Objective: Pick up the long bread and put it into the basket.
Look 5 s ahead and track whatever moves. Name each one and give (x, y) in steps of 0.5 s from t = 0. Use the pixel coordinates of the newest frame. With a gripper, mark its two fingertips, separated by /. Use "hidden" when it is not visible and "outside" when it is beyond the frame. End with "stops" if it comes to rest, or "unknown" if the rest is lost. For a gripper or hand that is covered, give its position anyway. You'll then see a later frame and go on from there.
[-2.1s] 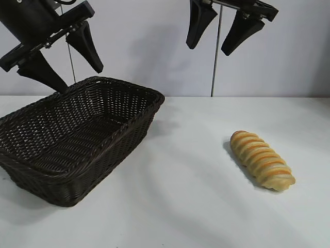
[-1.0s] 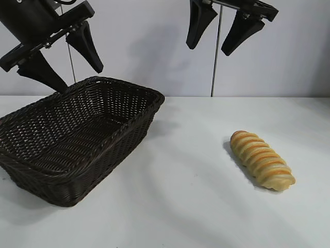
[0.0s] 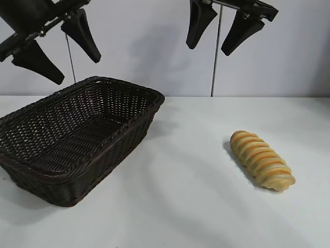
left gripper: (61, 82)/(98, 61) (34, 83)/(75, 58) (0, 109)/(34, 92) (0, 103)/(18, 88) (0, 118)/(19, 103) (0, 131)/(19, 116) (0, 136)/(24, 121) (0, 160)/(31, 142) (5, 179)/(34, 161) (12, 181)/(28, 168) (15, 165)/(23, 158)

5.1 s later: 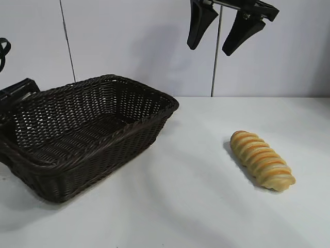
dark wicker basket: (85, 136) (95, 121) (106, 123) (113, 124) (114, 130) (115, 135) (116, 139) (116, 140) stops
left gripper: (15, 163)/(22, 156) (19, 143)/(26, 137) (33, 140)/(41, 134) (50, 128)/(58, 123) (53, 133)/(61, 128) (55, 138)/(64, 133) (51, 132)/(65, 126) (38, 109)/(65, 99) (25, 86)/(65, 72) (34, 83)/(78, 61) (50, 89)/(93, 63)

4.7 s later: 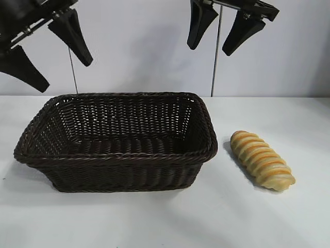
long striped bread: (262, 161) (262, 161) (262, 161) (262, 161) (262, 161) (262, 161) (262, 160) (262, 160) (262, 159) (262, 151) (263, 105)
left gripper: (45, 90)/(89, 65) (53, 88)/(96, 63) (53, 88)/(96, 62) (54, 86)/(96, 61) stops
right gripper: (191, 49)/(227, 55) (192, 49)/(228, 55) (224, 58)/(259, 56) (258, 82)/(294, 79) (254, 104)/(290, 103) (250, 116)/(285, 115) (247, 128)/(280, 127) (248, 137)/(276, 134) (249, 146)/(272, 141) (250, 145)/(269, 139) (252, 99)/(272, 94)

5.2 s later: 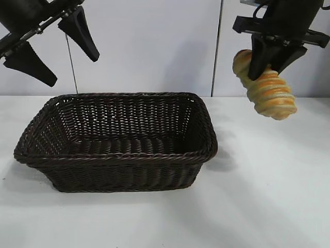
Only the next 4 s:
long striped bread: (264, 85) (225, 83) (179, 89) (153, 101) (151, 117) (149, 124) (148, 131) (147, 134) (147, 134)
right gripper: (253, 80)/(274, 73) (214, 76)/(235, 72) (169, 83)/(190, 79) (141, 95)/(165, 91) (141, 102)/(171, 100) (155, 72)/(190, 76) (169, 43)/(208, 52) (178, 27)/(219, 40) (178, 29)/(220, 42)

